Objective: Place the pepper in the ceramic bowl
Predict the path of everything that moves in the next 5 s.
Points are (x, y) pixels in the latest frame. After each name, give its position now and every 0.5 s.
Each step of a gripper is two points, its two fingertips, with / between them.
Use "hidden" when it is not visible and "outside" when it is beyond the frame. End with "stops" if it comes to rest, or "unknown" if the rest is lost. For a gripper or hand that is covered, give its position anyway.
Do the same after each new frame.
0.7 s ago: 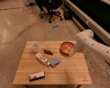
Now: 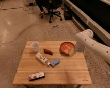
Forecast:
dark red pepper: (48, 52) (48, 52) (48, 52) (48, 52) (48, 52) (48, 52) (48, 52) (48, 52) (49, 52) (51, 51) (57, 47)
robot's right gripper: (81, 54)/(69, 55) (81, 54)/(69, 55) (81, 54)/(69, 55) (81, 53)/(69, 55) (69, 46)/(58, 49) (59, 44)/(50, 47) (53, 46)/(44, 50) (50, 48)/(42, 53) (48, 50)/(43, 54) (49, 50)/(48, 51) (55, 45)/(55, 45)

